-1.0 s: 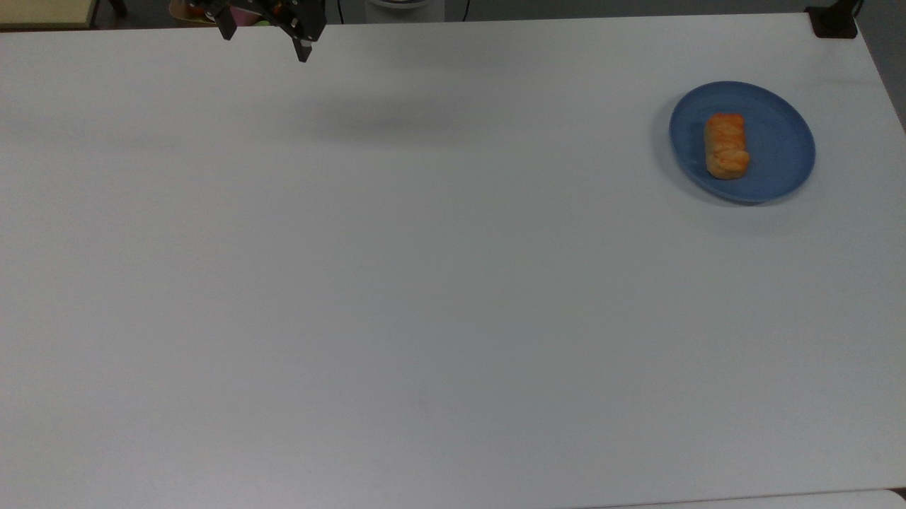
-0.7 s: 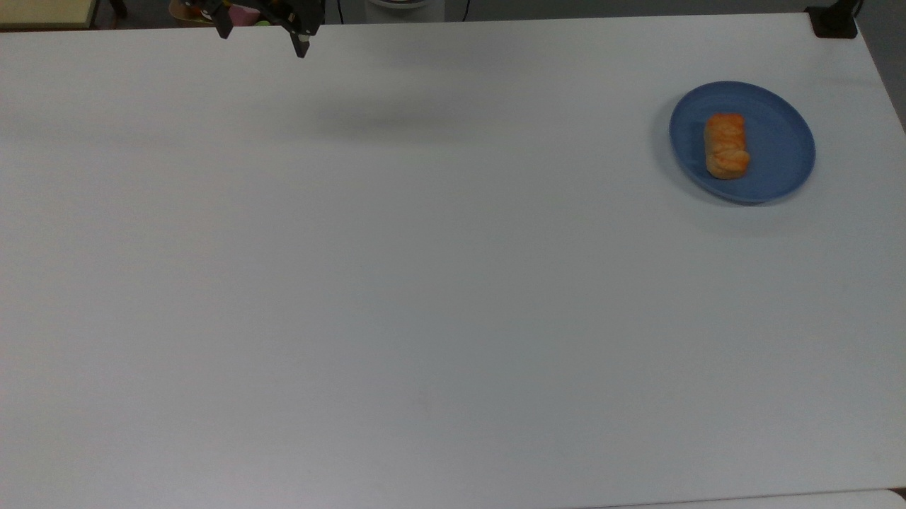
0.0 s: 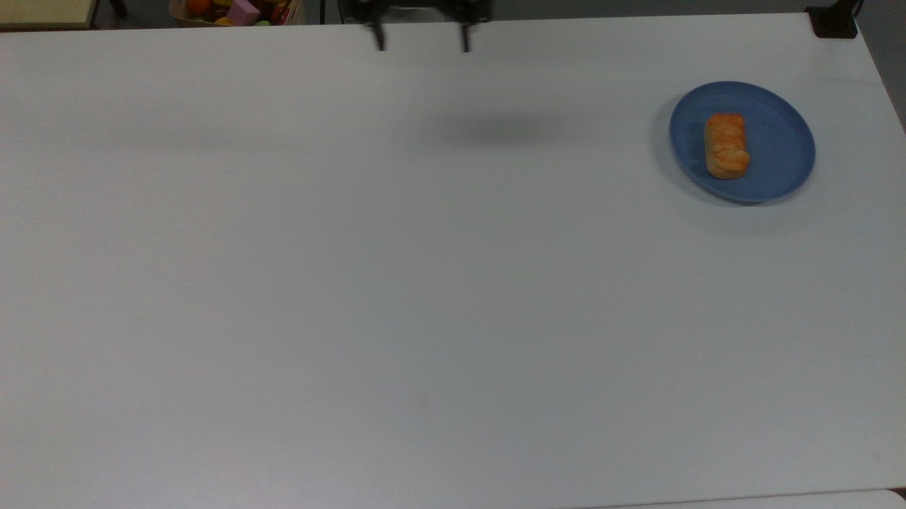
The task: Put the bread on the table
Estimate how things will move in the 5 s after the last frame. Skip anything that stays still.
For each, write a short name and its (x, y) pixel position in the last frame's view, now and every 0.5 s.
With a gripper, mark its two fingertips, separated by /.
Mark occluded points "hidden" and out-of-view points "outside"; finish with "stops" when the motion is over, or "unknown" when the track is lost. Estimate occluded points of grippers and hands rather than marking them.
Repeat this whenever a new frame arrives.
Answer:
golden bread pastry: (726, 146) (726, 146) (726, 146) (726, 146) (733, 142) (749, 135) (716, 71) (532, 55) (272, 82) (118, 113) (89, 140)
black robot gripper: (381, 49)/(466, 52) (594, 80)/(680, 77) (690, 129)/(762, 129) (699, 143)/(756, 145) (711, 140)/(752, 141) (734, 128)/(760, 127) (702, 59)/(725, 56) (522, 34)/(545, 33) (264, 64)/(287, 68) (108, 104)/(130, 111) (77, 135)/(102, 143)

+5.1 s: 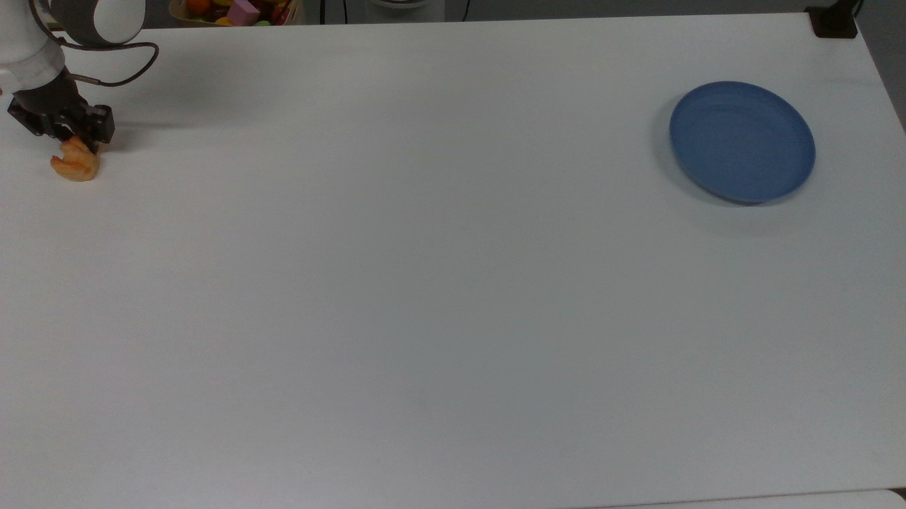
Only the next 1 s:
black robot gripper: (69, 143)/(95, 151) (51, 143)/(110, 150) (30, 123)/(96, 130)

